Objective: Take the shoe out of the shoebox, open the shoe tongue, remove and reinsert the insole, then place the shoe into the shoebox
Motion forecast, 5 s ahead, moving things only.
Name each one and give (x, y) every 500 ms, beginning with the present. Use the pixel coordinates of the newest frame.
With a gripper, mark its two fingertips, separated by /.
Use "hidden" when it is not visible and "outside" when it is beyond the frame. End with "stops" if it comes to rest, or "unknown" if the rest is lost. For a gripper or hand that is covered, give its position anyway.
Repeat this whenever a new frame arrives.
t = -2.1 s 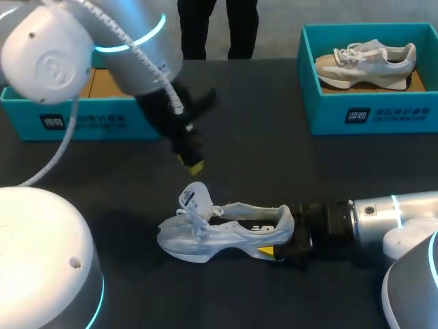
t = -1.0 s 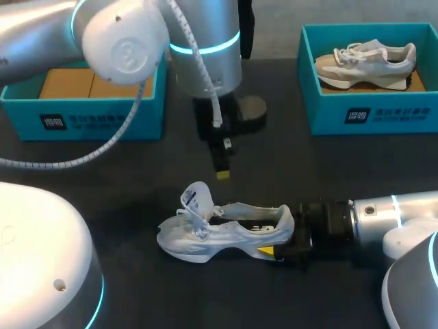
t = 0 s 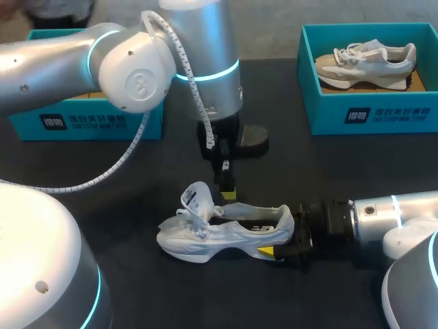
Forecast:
robot's left gripper: (231, 197)/(231, 198) (236, 209)/(236, 209) (238, 221)/(238, 222) (237, 235)/(237, 236) (236, 242)/(236, 242) (236, 243)/(235, 246) (236, 232)/(235, 245) (235, 228)/(234, 241) (234, 225)/(234, 232) (236, 225)/(236, 228) (232, 221)/(232, 223)

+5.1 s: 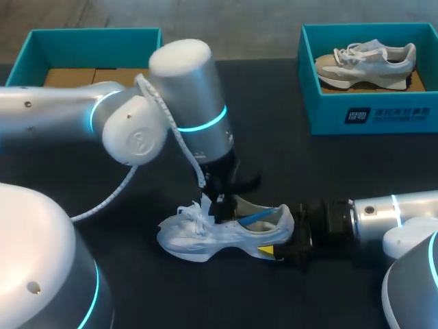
robot's left gripper: (232, 221)/(231, 223) (233, 218)/(233, 221) (243, 208)/(238, 221) (244, 203)/(240, 220) (247, 205)/(243, 222) (250, 213)/(248, 225) (255, 219)/(255, 219) (255, 212)/(254, 230) (259, 211)/(260, 230) (262, 216)/(264, 223) (270, 215)/(270, 217)

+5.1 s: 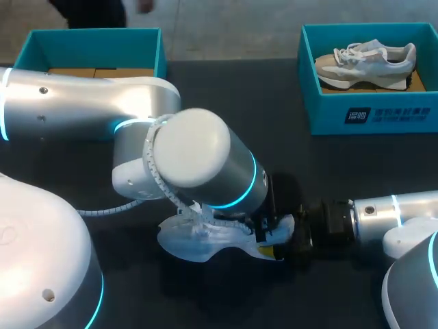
blue and black insole: (233, 225) (233, 225) (233, 225) (234, 225) (236, 224) (241, 222) (251, 212) (259, 191) (266, 173) (273, 162) (279, 150)
robot's left gripper: (272, 214)/(272, 215) (267, 205)/(269, 218) (264, 202)/(269, 228) (264, 203)/(268, 222) (266, 206)/(269, 218) (269, 211)/(270, 214) (279, 200)/(279, 202) (292, 180)/(292, 181) (305, 151)/(306, 153) (299, 145)/(299, 146) (312, 126)/(312, 128)

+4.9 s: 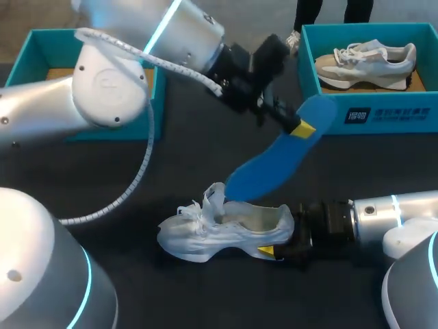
blue and black insole: (279, 152) (280, 141) (283, 134) (278, 126) (260, 126) (244, 130) (224, 132) stops
robot's left gripper: (311, 131)/(311, 132) (306, 111)/(306, 112) (307, 104)/(307, 105) (299, 85)/(299, 85) (274, 86)/(273, 87) (258, 87)/(257, 88) (237, 88)/(236, 88) stops
robot's right gripper: (258, 249)/(259, 221) (258, 249)/(259, 221) (258, 249)/(259, 221) (258, 249)/(259, 221) (258, 249)/(259, 221) (258, 249)/(259, 221) (258, 249)/(259, 221) (260, 251)/(261, 218) (276, 248)/(278, 215) (288, 241)/(290, 206) (282, 238)/(284, 203)

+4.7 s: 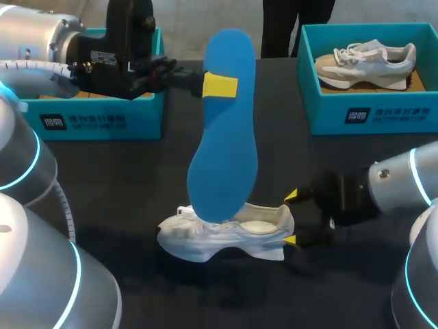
white sneaker: (224, 232) (224, 232) (224, 232) (224, 232) (224, 232) (224, 232) (224, 232) (225, 232) (228, 233) (232, 231) (237, 229)
robot's right gripper: (286, 240)/(288, 205) (278, 238)/(282, 203) (263, 236)/(267, 201) (265, 234)/(268, 200) (266, 233)/(268, 199) (257, 223)/(258, 189) (248, 223)/(247, 190) (247, 219)/(247, 211) (249, 217)/(249, 216) (257, 221)/(258, 220) (258, 231)/(259, 230)

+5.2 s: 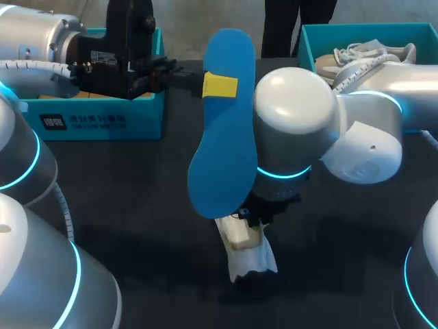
white sneaker: (239, 228) (244, 228) (250, 230) stops
blue and black insole: (224, 127) (224, 127) (224, 127) (224, 127) (224, 127) (224, 127) (224, 127) (225, 126) (226, 113) (225, 97) (221, 95)
robot's left gripper: (238, 86)/(237, 87) (238, 86)/(237, 87) (238, 86)/(237, 87) (238, 86)/(237, 87) (238, 86)/(237, 87) (238, 86)/(237, 87) (238, 86)/(237, 87) (238, 86)/(237, 87) (235, 80)/(235, 81) (235, 72)/(234, 75) (229, 89)/(229, 92)
robot's right gripper: (255, 227)/(257, 227) (258, 233)/(259, 233) (265, 240)/(266, 240) (248, 230)/(272, 228) (247, 227)/(285, 222) (257, 217)/(295, 214) (286, 192)/(320, 192) (311, 182)/(339, 189) (314, 178)/(334, 193) (312, 165)/(326, 188) (313, 160)/(322, 186)

